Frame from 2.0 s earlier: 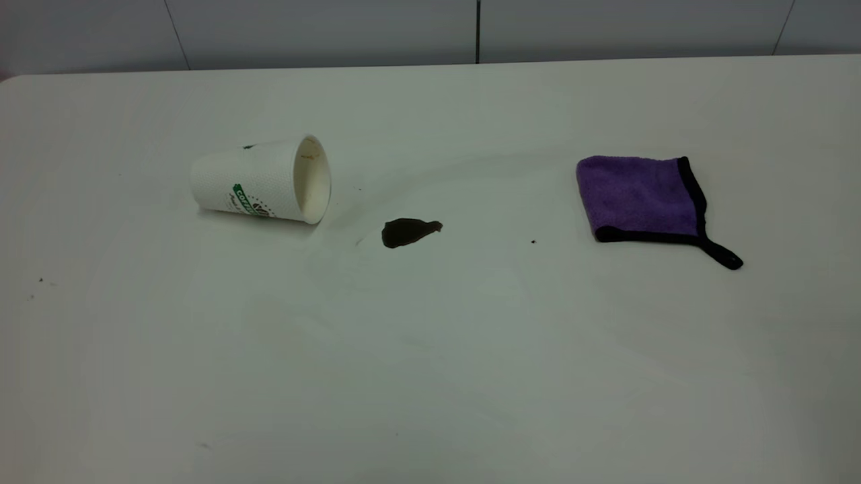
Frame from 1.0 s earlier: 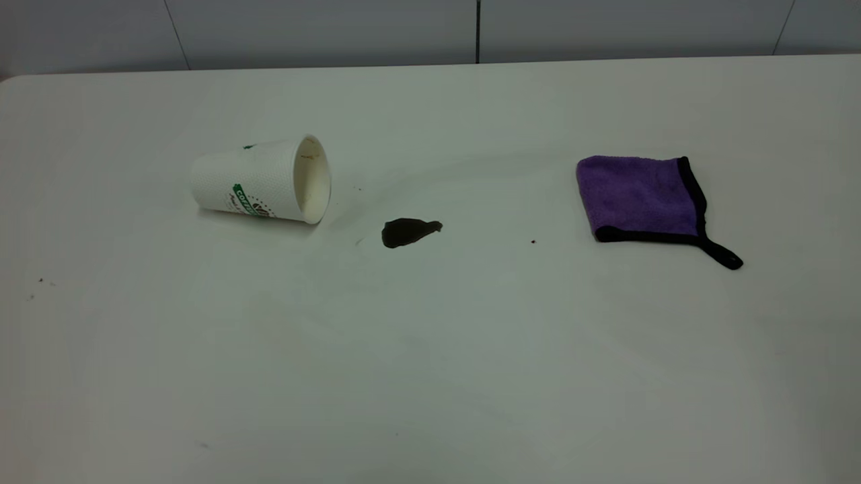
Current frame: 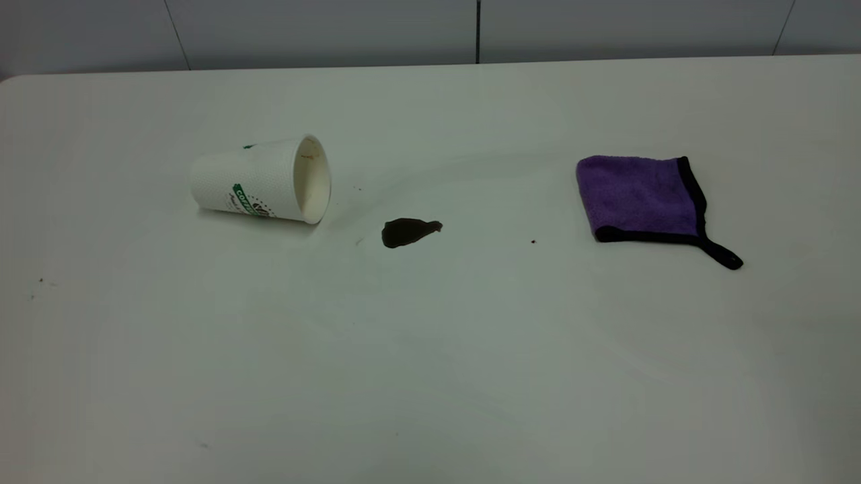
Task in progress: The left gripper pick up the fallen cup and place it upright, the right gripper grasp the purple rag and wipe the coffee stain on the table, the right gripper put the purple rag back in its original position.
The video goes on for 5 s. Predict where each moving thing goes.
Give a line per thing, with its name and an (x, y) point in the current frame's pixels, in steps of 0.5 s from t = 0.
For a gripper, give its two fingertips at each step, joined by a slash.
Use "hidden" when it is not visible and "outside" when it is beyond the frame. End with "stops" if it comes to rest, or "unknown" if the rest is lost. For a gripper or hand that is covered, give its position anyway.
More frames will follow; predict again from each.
white paper cup: (262, 180) (262, 180) (262, 180) (262, 180) (262, 180) (246, 168) (245, 134) (246, 99) (250, 117) (254, 136) (256, 145)
robot's left gripper: outside outside outside/(171, 23) (256, 81)/(322, 126) (255, 132)/(308, 173) (245, 128)/(255, 137) (193, 24)/(194, 25) (210, 81)/(211, 81) (217, 131)/(227, 130) outside outside

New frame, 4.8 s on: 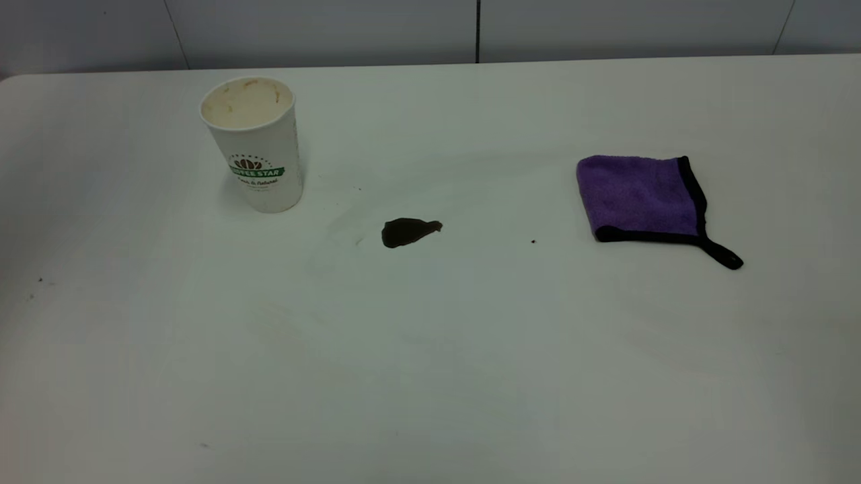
robot's right gripper: outside outside outside outside outside outside outside outside (860, 4)/outside (643, 155)/(704, 137) (599, 188)/(651, 170)

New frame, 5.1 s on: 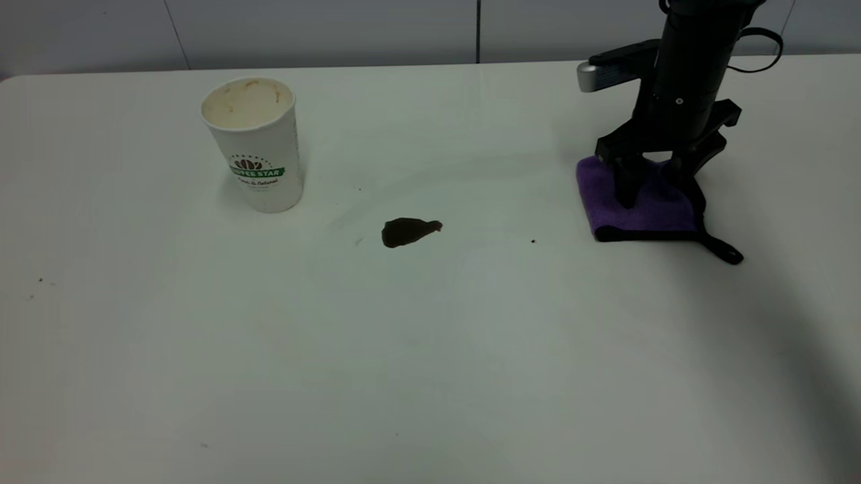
purple rag with black trim: (643, 202) (578, 192) (460, 198) (433, 224) (400, 231) (497, 196) (649, 176) (692, 174) stops
robot's right gripper: (600, 191)/(647, 175) (555, 173)/(561, 172) (388, 160)/(394, 158) (415, 220)/(421, 219) (334, 231)/(340, 231) (473, 188)/(480, 188) (650, 157)/(667, 160) outside outside stops

